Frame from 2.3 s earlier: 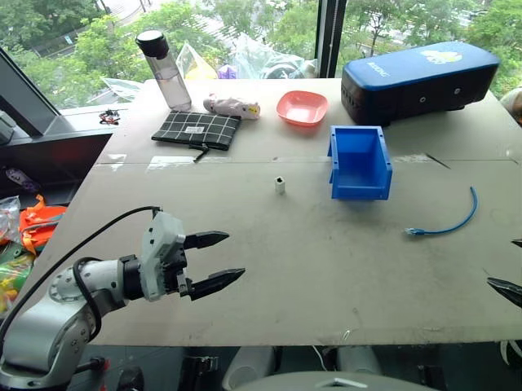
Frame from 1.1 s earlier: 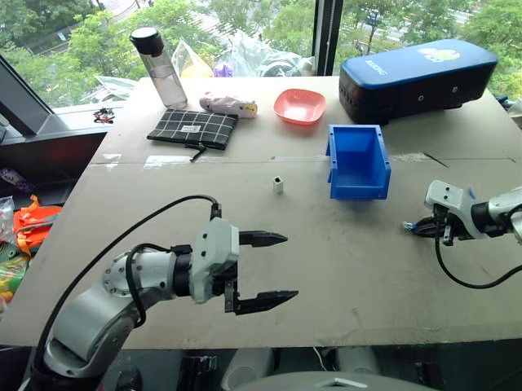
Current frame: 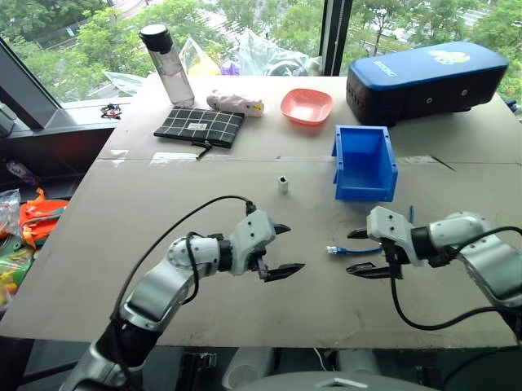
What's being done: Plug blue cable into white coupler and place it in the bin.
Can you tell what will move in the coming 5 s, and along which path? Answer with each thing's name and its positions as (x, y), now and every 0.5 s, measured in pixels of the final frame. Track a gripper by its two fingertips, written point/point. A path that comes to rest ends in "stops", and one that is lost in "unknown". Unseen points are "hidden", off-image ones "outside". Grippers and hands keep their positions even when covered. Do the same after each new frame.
blue ethernet cable: (381, 240) (379, 240) (378, 245) (376, 226) (366, 216) (356, 227) (358, 225) (368, 213) (382, 210) (392, 207) (396, 205)
left gripper: (291, 229)/(306, 264) (332, 238)/(338, 264) (337, 249)/(339, 258) (340, 234)/(342, 238) (332, 226)/(334, 230) (313, 228)/(317, 247) (317, 232)/(321, 243) (322, 221)/(326, 226) (304, 214)/(313, 224) (283, 198)/(296, 212) (274, 180)/(285, 191)
right gripper: (347, 236)/(346, 270) (395, 254)/(381, 289) (397, 257)/(376, 288) (372, 230)/(357, 243) (362, 241)/(346, 248) (368, 268)/(348, 291) (363, 266)/(343, 289) (355, 244)/(339, 256) (351, 226)/(343, 232) (350, 215)/(347, 216) (353, 213)/(349, 215)

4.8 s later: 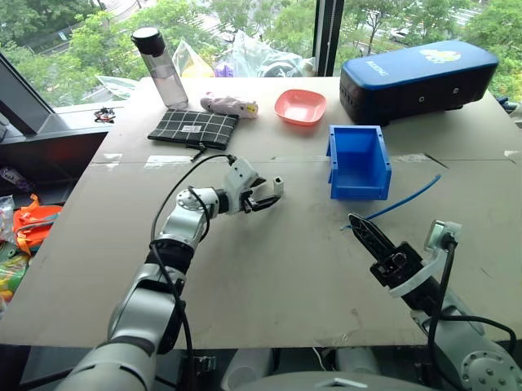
blue ethernet cable: (394, 205) (393, 199) (369, 176) (347, 176) (347, 174) (346, 172) (345, 171) (346, 171) (332, 176) (337, 162) (374, 100)
white coupler: (279, 185) (288, 194) (330, 233) (332, 234) (333, 234) (334, 234) (333, 234) (332, 234) (330, 234) (330, 222) (342, 170)
left gripper: (267, 180)/(281, 196) (292, 190)/(300, 198) (334, 232)/(340, 244) (335, 234)/(341, 245) (336, 234)/(342, 245) (337, 234)/(343, 245) (336, 234)/(342, 245) (335, 234)/(341, 245) (334, 234)/(339, 245) (324, 226)/(331, 240) (294, 194)/(308, 218)
right gripper: (352, 213)/(348, 214) (351, 215)/(347, 218) (338, 219)/(333, 225) (333, 219)/(329, 226) (331, 218)/(328, 225) (330, 218)/(327, 225) (329, 217)/(326, 224) (330, 216)/(327, 223) (325, 221)/(323, 229) (326, 207)/(323, 215) (346, 147)/(339, 155)

